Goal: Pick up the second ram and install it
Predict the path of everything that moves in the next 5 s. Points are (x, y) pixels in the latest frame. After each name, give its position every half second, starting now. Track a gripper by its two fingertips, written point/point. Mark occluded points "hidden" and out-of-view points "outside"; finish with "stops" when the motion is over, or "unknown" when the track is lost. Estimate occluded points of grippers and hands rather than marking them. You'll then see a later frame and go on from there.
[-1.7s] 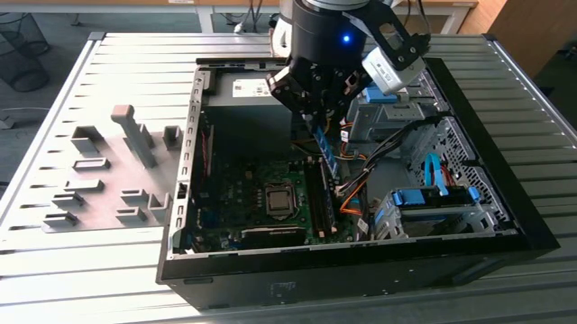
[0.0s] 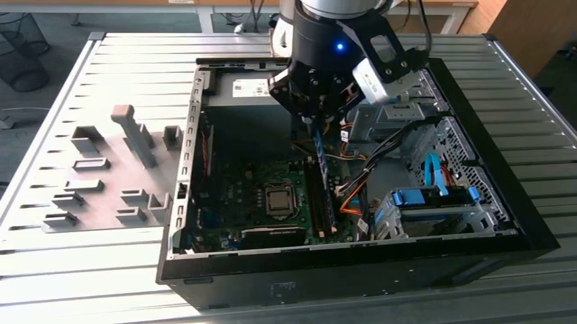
blue RAM stick: (321, 157) (325, 161) (328, 164) (328, 166) (328, 168) (328, 170) (328, 171) (328, 171) (328, 173) (327, 175) (326, 178)
gripper: (316, 136)/(313, 136) (323, 139)/(320, 139) (325, 142)/(322, 142) (325, 146)/(322, 146) (324, 147)/(322, 148) (324, 149)/(321, 149) (324, 149)/(321, 149) (324, 149)/(321, 149) (324, 150)/(321, 150) (322, 153)/(319, 153) (320, 156)/(317, 156)

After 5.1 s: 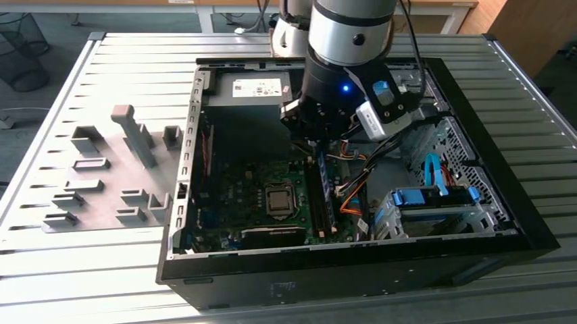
blue RAM stick: (325, 178) (324, 182) (324, 185) (324, 189) (323, 192) (323, 195) stops
gripper: (320, 157)/(317, 157) (319, 160)/(316, 160) (319, 164)/(316, 164) (318, 169)/(316, 169) (318, 173)/(315, 173) (317, 176)/(314, 176) (316, 180)/(314, 180) (316, 182)/(314, 182) (316, 182)/(314, 182) stops

